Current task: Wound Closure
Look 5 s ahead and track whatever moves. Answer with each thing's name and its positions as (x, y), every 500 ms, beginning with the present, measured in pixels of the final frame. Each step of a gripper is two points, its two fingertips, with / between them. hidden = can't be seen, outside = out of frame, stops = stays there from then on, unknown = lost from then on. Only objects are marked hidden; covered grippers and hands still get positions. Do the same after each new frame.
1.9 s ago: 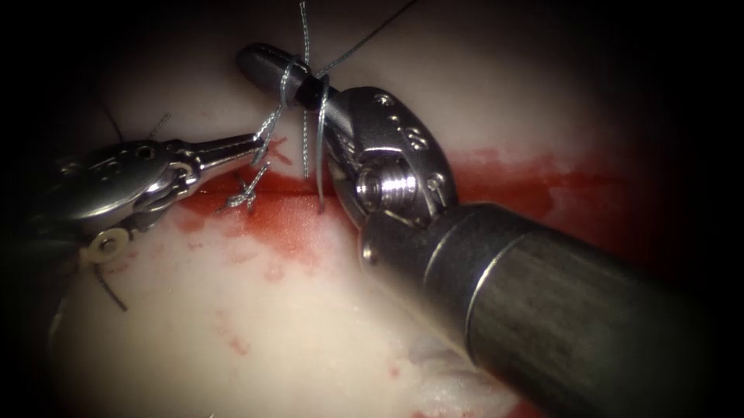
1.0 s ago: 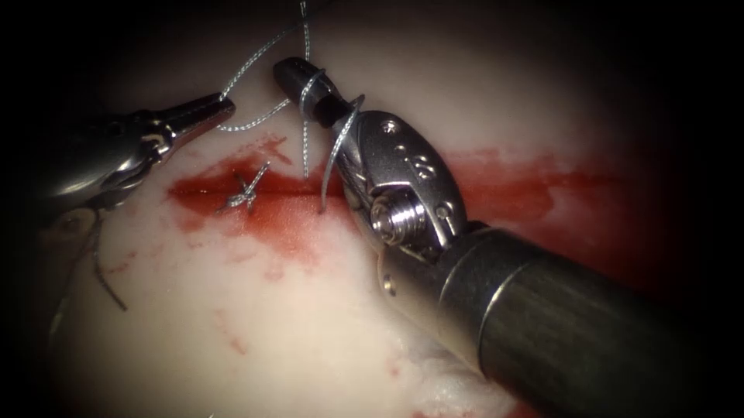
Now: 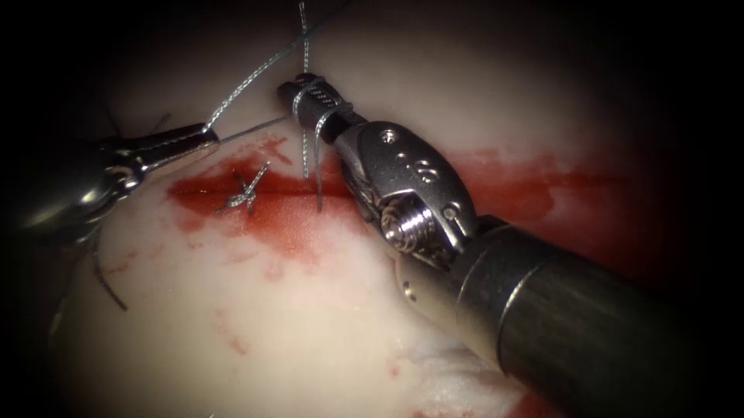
braided suture thread: (298, 99) (308, 106) (318, 114) (323, 125) (312, 124) (300, 122) (296, 121) (300, 120) (302, 120) (297, 126) (290, 134)
left gripper: (214, 130)/(219, 142) (236, 157)/(241, 169) (256, 184)/(261, 196) (262, 198)/(267, 211) (243, 173)/(248, 185) (223, 147)/(229, 160) (222, 138)/(228, 152) (231, 143)/(237, 157) (237, 149)/(243, 164) (225, 128)/(230, 141) (201, 88)/(206, 98)
right gripper: (281, 91)/(300, 79) (274, 99)/(303, 80) (267, 108)/(309, 81) (267, 120)/(324, 84) (269, 129)/(321, 96) (272, 138)/(318, 108) (266, 132)/(314, 104) (272, 123)/(315, 103) (271, 122)/(321, 101) (278, 128)/(322, 109) (299, 137)/(320, 125)

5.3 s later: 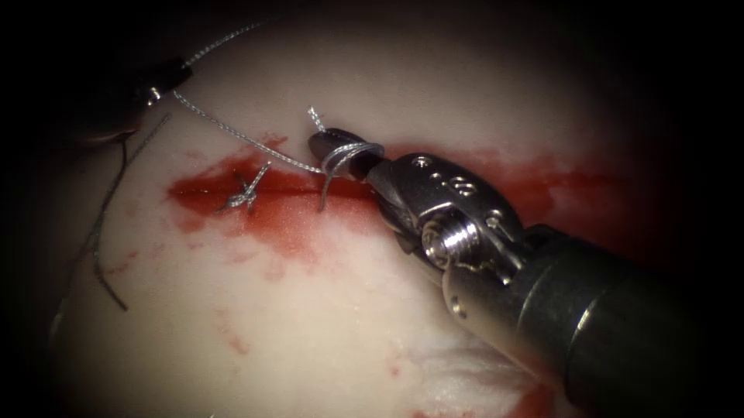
braided suture thread: (285, 139) (322, 155) (329, 178) (325, 201) (322, 218) (323, 226) (325, 238) (328, 235) stops
left gripper: (187, 64)/(191, 72) (254, 66)/(257, 73) (271, 32)/(274, 39) (252, 0)/(257, 0) (273, 0)/(278, 0) outside outside outside outside outside outside
right gripper: (312, 143)/(319, 135) (344, 209)/(346, 197) (363, 266)/(362, 252) (353, 336)/(350, 322) (324, 383)/(321, 372) (323, 416)/(320, 404) (336, 416)/(332, 411) (357, 416)/(353, 416) (369, 416)/(365, 416) stops

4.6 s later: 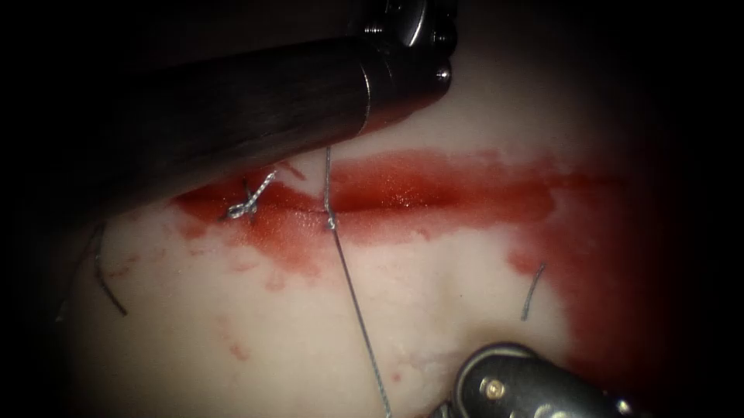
braided suture thread: (336, 236) (332, 232) (332, 232) (332, 233) (324, 225) (306, 195) (312, 193) stops
left gripper: outside outside outside outside outside (248, 25)/(252, 32) (258, 80)/(260, 89) (269, 135)/(269, 145) (251, 139)/(250, 148) (264, 147)/(262, 155) (260, 162)/(258, 170)
right gripper: (374, 416)/(370, 416) (374, 416)/(370, 416) (374, 416)/(370, 416) (370, 416)/(365, 416) (356, 416)/(347, 400) (364, 390)/(345, 308) (316, 251)/(309, 205) (269, 113)/(273, 102) (276, 106)/(280, 95) (268, 117)/(272, 106) (255, 119)/(259, 107)

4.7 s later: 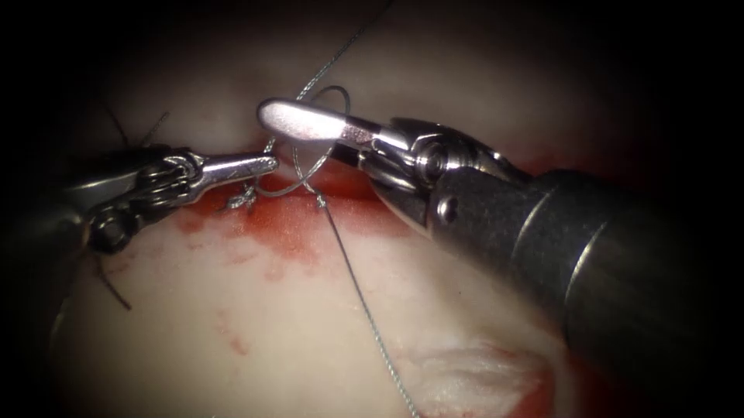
braided suture thread: (321, 188) (309, 190) (296, 193) (306, 186) (325, 186) (323, 192) (332, 203) (341, 213) (354, 215) (361, 219) (367, 222)
left gripper: (278, 161)/(276, 168) (248, 163)/(246, 171) (219, 164)/(217, 173) (219, 165)/(217, 173) (276, 231)/(276, 239) (257, 159)/(257, 170) (283, 149)/(284, 162) (305, 148)/(307, 162) (311, 173)/(313, 187) (318, 178)/(320, 193) (325, 184)/(327, 199)
right gripper: (260, 117)/(264, 106) (252, 120)/(256, 109) (243, 122)/(248, 111) (250, 92)/(255, 81) (222, 85)/(228, 75) (234, 172)/(234, 160) (292, 256)/(289, 246) (347, 325)/(339, 317) (379, 333)/(369, 327) (388, 338)/(377, 334) (396, 344)/(382, 341)

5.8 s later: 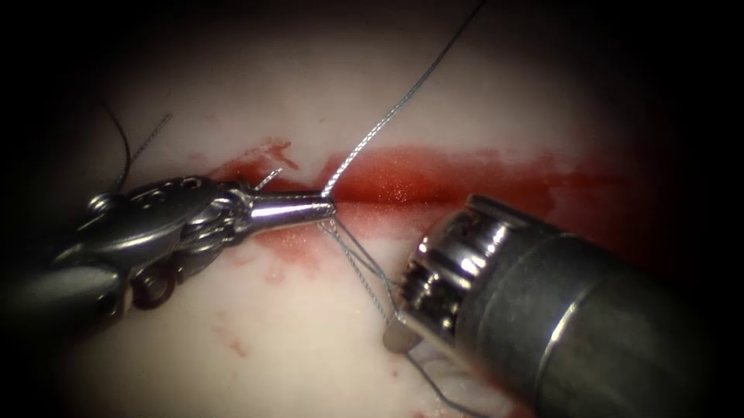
braided suture thread: (378, 226) (370, 224) (360, 222) (345, 220) (335, 218) (334, 217) (333, 216) (321, 215) (301, 212) (287, 206) (290, 187)
left gripper: (332, 201)/(334, 215) (325, 197)/(326, 211) (305, 204)/(305, 218) (279, 204)/(279, 218) (265, 199)/(265, 212) (269, 199)/(269, 212) (272, 199)/(272, 212) (253, 194)/(254, 207) (220, 186)/(221, 201) (194, 183)/(195, 198) (193, 200)/(193, 211)
right gripper: (401, 349)/(389, 346) (411, 323)/(402, 317) (415, 290)/(408, 281) (369, 242)/(364, 233) (313, 226)/(311, 216) (292, 256)/(289, 246) (270, 286)/(267, 275) (252, 271)/(249, 259) (235, 224)/(234, 213) (224, 177)/(225, 166) (235, 125)/(238, 114)

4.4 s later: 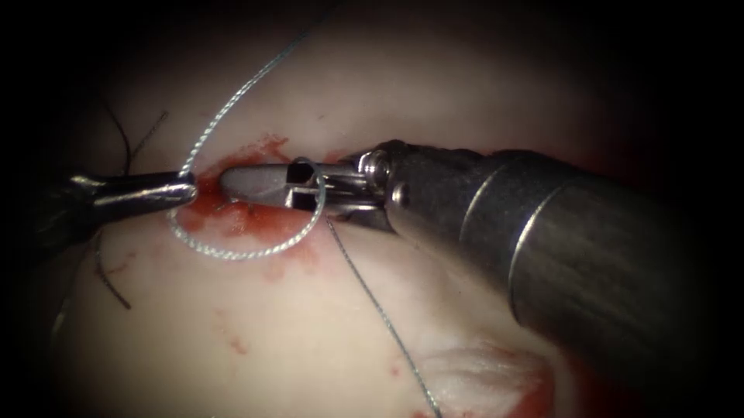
braided suture thread: (286, 210) (289, 191) (293, 184) (302, 186) (302, 186) (306, 192) (295, 211) (329, 220) (373, 228) (401, 220) (409, 193)
left gripper: (194, 180)/(195, 195) (193, 197)/(194, 208) (188, 205)/(188, 215) (222, 240)/(221, 251) (234, 245)/(232, 255) (234, 154)/(235, 167) (245, 118)/(248, 132) (298, 154)/(301, 171) (339, 195)/(343, 213) (373, 227)/(376, 245) (374, 234)/(376, 251)
right gripper: (222, 187)/(222, 176) (233, 136)/(235, 124) (233, 109)/(237, 98) (213, 92)/(217, 80) (174, 77)/(179, 66) (149, 152)/(150, 138) (193, 249)/(190, 238) (252, 297)/(246, 287) (350, 327)/(340, 318) (397, 347)/(385, 340) (405, 333)/(393, 326)

